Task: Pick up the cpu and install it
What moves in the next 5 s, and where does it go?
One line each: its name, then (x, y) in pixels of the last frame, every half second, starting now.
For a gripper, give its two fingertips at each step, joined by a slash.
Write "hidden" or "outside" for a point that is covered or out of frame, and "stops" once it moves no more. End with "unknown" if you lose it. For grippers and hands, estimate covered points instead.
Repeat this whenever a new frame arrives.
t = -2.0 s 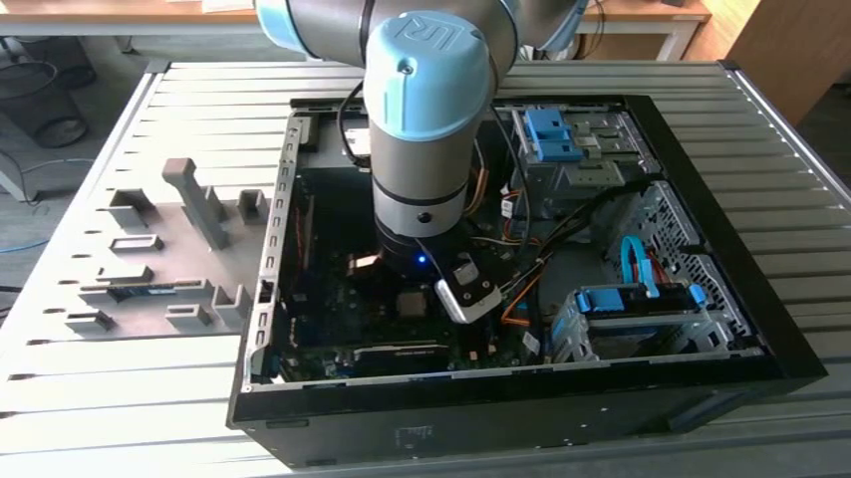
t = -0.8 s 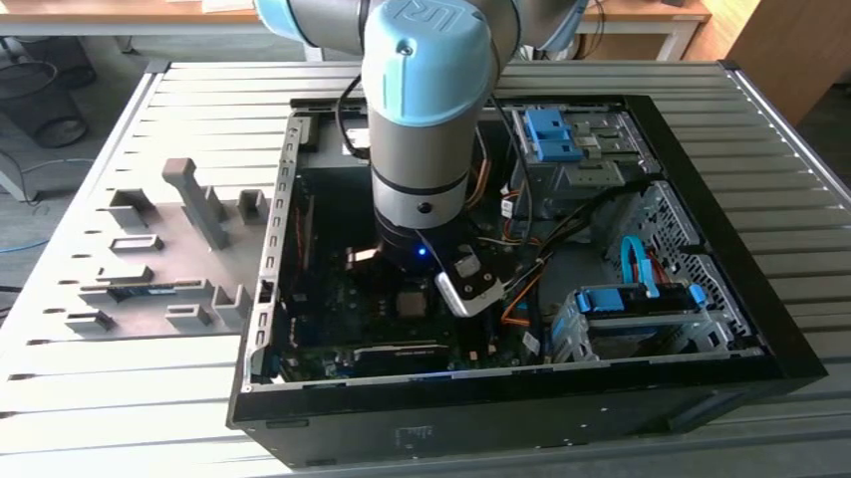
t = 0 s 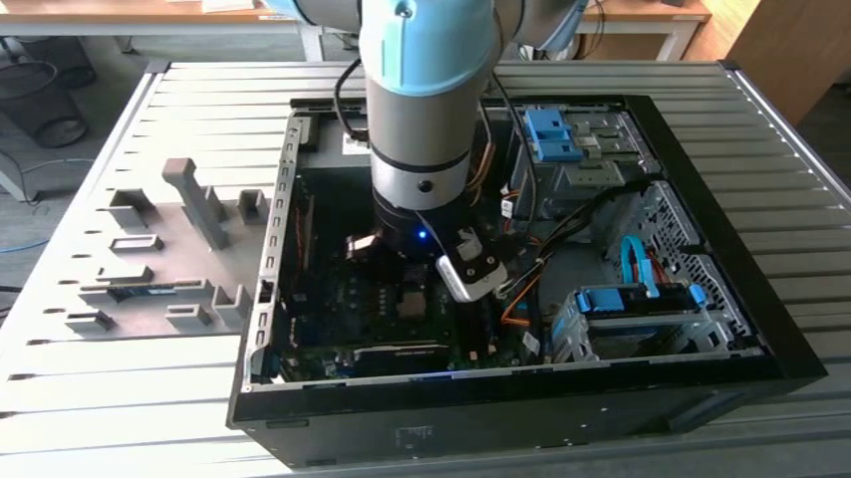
gripper: (428, 295)/(401, 297) (420, 293)/(408, 293) (417, 292)/(417, 292) (427, 291)/(427, 291) (435, 289)/(434, 289) (436, 283)/(436, 283) (437, 272)/(437, 272) (437, 263)/(437, 263) stops

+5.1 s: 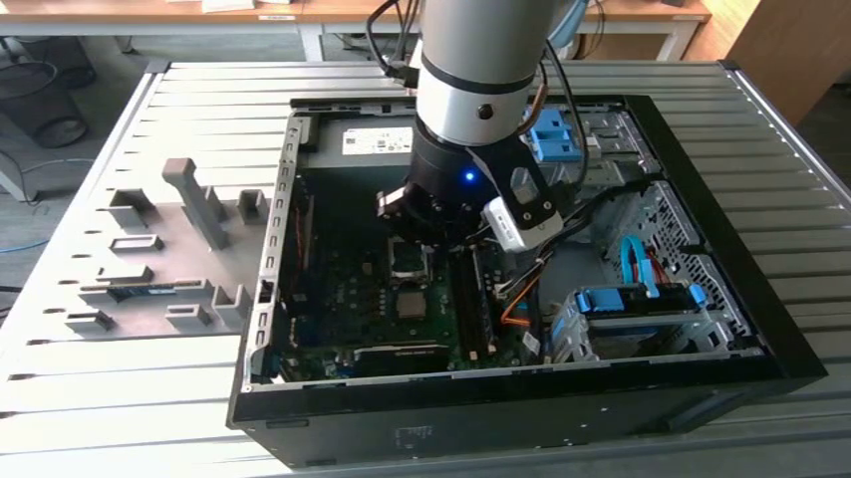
gripper: (437, 263)/(437, 263) (436, 250)/(436, 250) (435, 240)/(435, 240) (433, 244)/(433, 244) (431, 246)/(431, 246) (438, 247)/(438, 247) (447, 247)/(446, 247) stops

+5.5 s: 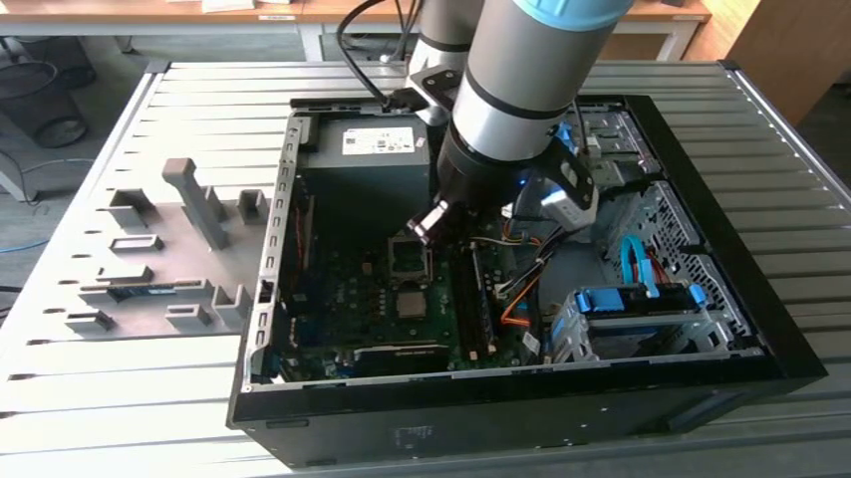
gripper: (448, 253)/(447, 253) (447, 255)/(447, 255) (446, 257)/(446, 257) (446, 258)/(446, 258) (446, 258)/(446, 258) (454, 259)/(454, 259) (463, 260)/(463, 260) (464, 260)/(464, 260) (462, 251)/(462, 251) (461, 238)/(461, 238) (458, 237)/(458, 237)

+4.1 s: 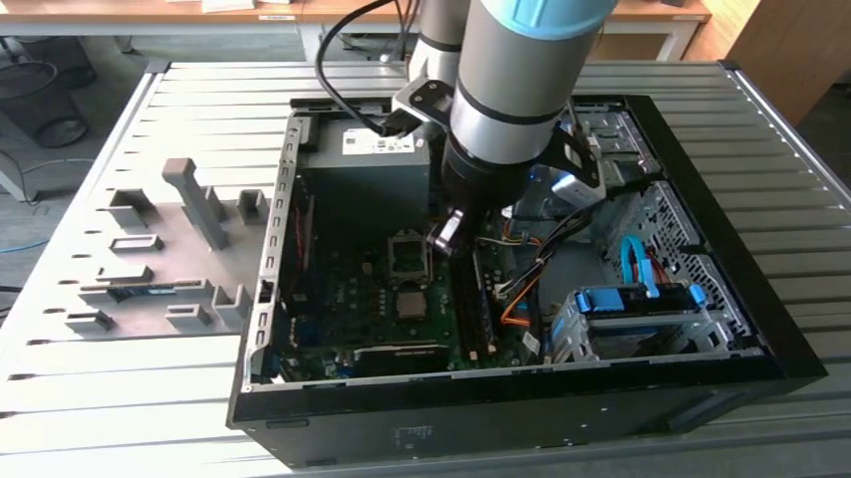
gripper: (462, 248)/(462, 248) (460, 236)/(460, 237) (458, 237)/(458, 237) (458, 238)/(458, 238) (459, 238)/(459, 239) (458, 236)/(458, 236) (457, 240)/(457, 240) (456, 240)/(456, 240) (454, 237)/(454, 237) (451, 235)/(451, 235) (447, 233)/(447, 233)

